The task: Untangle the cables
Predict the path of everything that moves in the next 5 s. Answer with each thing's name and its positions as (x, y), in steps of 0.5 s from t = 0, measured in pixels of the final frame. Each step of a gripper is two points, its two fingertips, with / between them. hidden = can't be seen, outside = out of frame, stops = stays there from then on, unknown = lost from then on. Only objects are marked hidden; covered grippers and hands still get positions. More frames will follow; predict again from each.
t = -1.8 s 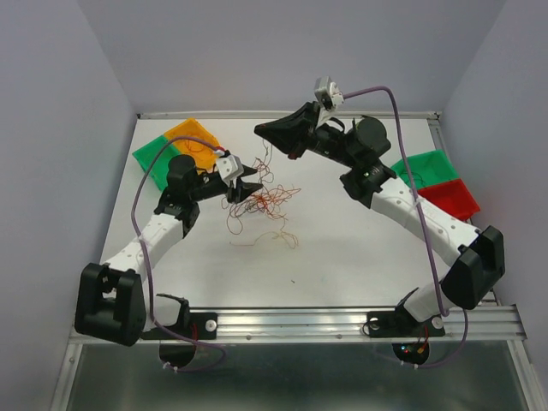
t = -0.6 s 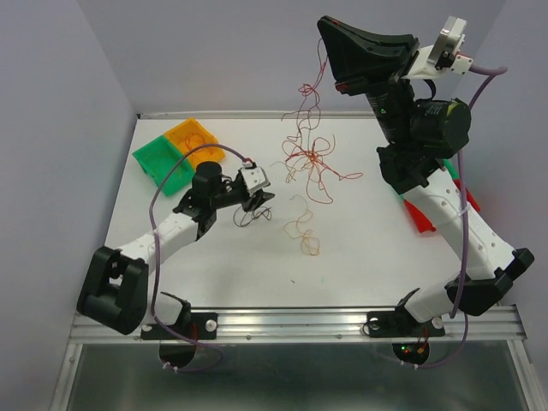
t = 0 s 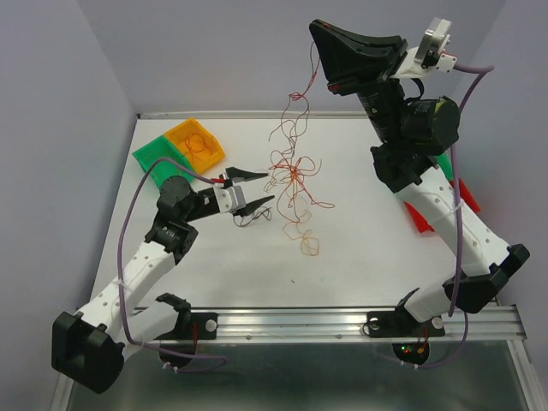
dark red cable: (297, 110) (293, 110) (302, 91) (311, 73) (324, 70) (342, 90) (315, 96) (301, 99) (307, 104) (329, 68) (366, 43)
dark red cable: (289, 144) (289, 140) (291, 126) (292, 113) (308, 111) (345, 127) (309, 121) (298, 126) (297, 129) (301, 123) (293, 110)
orange-red cable bundle: (295, 182) (306, 167) (304, 188) (302, 209) (297, 223) (287, 225) (284, 226) stops
robot's left gripper: (268, 174)/(274, 195) (287, 164)/(292, 185) (304, 169)/(305, 172) (301, 184)/(301, 184) (290, 210)/(290, 210) (271, 187)/(277, 205) (265, 154)/(282, 183) (288, 135)/(304, 164) (304, 149)/(304, 149) (286, 156)/(286, 156) (262, 141)/(262, 141)
robot's right gripper: (314, 19)/(314, 19) (300, 26)/(300, 26) (298, 28)/(298, 28) (311, 14)/(311, 14) outside outside (331, 14)/(331, 14) (314, 24)/(314, 24) (314, 31)/(314, 31) outside outside

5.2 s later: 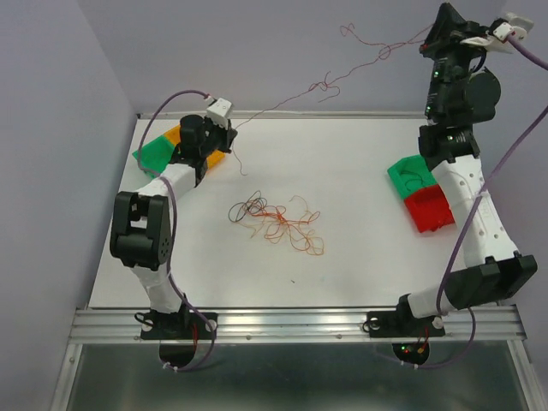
dark red cable: (384, 45) (394, 91) (405, 137) (401, 163) (405, 172) (412, 168) (418, 162) (423, 157) (425, 162) (422, 173) (420, 177)
dark red cable: (287, 106) (246, 104) (206, 103) (218, 115) (228, 123) (234, 126) (237, 128) (241, 131) (240, 132) (240, 134) (245, 136)
robot's left gripper: (236, 131)/(236, 131) (152, 91)/(152, 91) (169, 96)/(169, 96) (198, 114)/(198, 114) (209, 118)/(209, 118) (214, 120)/(214, 120) (218, 121)/(218, 121) (221, 122)/(221, 122) (223, 122)/(223, 122) (225, 123)/(225, 123) (227, 125)/(227, 125)
robot's right gripper: outside (464, 72)/(464, 72) (448, 90)/(448, 90) (438, 126)/(438, 126) (445, 150)/(445, 150) (452, 139)/(452, 139) (462, 110)/(462, 110) (469, 118)/(469, 118) (462, 132)/(462, 132) (444, 146)/(444, 146) (432, 170)/(432, 170)

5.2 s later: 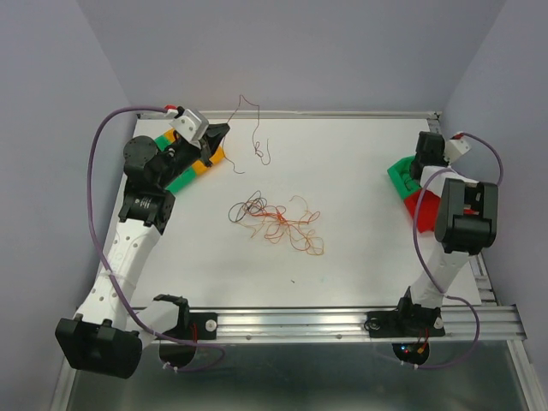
dark red cable: (247, 136) (249, 139) (254, 144) (283, 168) (289, 175) (291, 179) (289, 170) (301, 164) (319, 151) (366, 143) (403, 148)
robot's left gripper: (228, 125)/(228, 125) (233, 127)/(233, 127) (241, 133)/(241, 133) (267, 155)/(267, 155) (276, 163)/(276, 163) (277, 168)/(277, 168) (278, 167)/(278, 167) (293, 174)/(293, 174) (288, 164)/(296, 179) (279, 162)/(291, 179) (279, 162)/(291, 180)
robot's right gripper: (430, 167)/(431, 168) (441, 146)/(449, 155) (402, 126)/(420, 137) (321, 137)/(335, 127) (300, 161)/(307, 143) (302, 156)/(306, 147) (306, 147)/(306, 147) (320, 126)/(320, 126) (339, 110)/(339, 110) (399, 103)/(399, 103) (445, 106)/(445, 106)

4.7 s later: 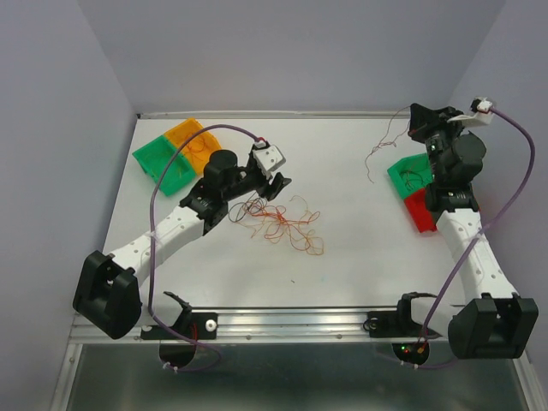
dark red cable: (386, 142) (411, 151) (419, 161) (418, 170) stops
robot's right gripper: (413, 104)/(413, 104) (452, 110)/(452, 110) (463, 127)/(463, 127) (465, 151)/(465, 151) (444, 163)/(444, 163) (426, 166)/(426, 166) (430, 174)/(430, 174) (439, 154)/(444, 159) (439, 145)/(454, 158) (407, 152)/(427, 165) (420, 150)/(430, 157)

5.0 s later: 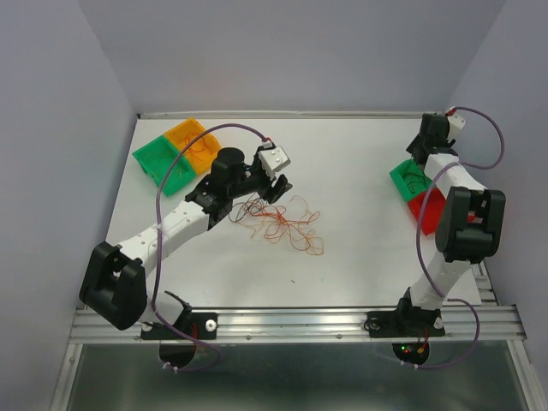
robot's left gripper: (281, 168)/(292, 185) (282, 169)/(293, 186) (282, 170)/(293, 187) (282, 170)/(293, 187) (281, 169)/(292, 187) (282, 172)/(292, 192) (285, 177)/(293, 198) (290, 191)/(296, 210) (286, 175)/(294, 194) (293, 188)/(299, 208) (305, 213)/(307, 228)
robot's right gripper: (420, 150)/(430, 157) (429, 158)/(429, 158) (422, 180)/(422, 180) (429, 162)/(436, 168) (423, 157)/(435, 168) (327, 183)/(345, 184) (313, 218)/(328, 215) (306, 232)/(320, 229) (314, 239)/(326, 237) (308, 232)/(325, 228) (320, 226)/(337, 225)

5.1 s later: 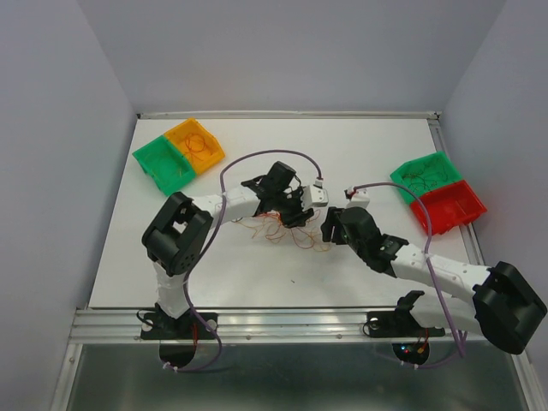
orange-red cable bundle: (281, 225) (281, 225) (281, 223) (274, 210) (270, 203) (273, 203) (276, 204) stops
yellow-orange cable: (312, 229) (313, 229) (311, 230) (320, 219) (316, 201) (300, 186) (284, 171) (273, 166) (263, 165) (247, 159) (232, 154)
robot's left gripper: (304, 215)/(306, 225) (302, 221)/(302, 221) (304, 213)/(304, 213) (287, 186)/(287, 186) (279, 176)/(287, 190) (267, 161)/(280, 190) (262, 161)/(272, 192) (270, 161)/(278, 190) (274, 168)/(278, 194) (272, 177)/(272, 177) (245, 160)/(245, 160)
robot's right gripper: (322, 226)/(338, 226) (321, 231)/(337, 230) (316, 240)/(329, 238) (322, 232)/(322, 232) (341, 205)/(341, 205) (329, 171)/(329, 171) (296, 165)/(296, 165) (278, 171)/(278, 171) (274, 174)/(274, 174) (276, 170)/(277, 169) (277, 173)/(293, 168)

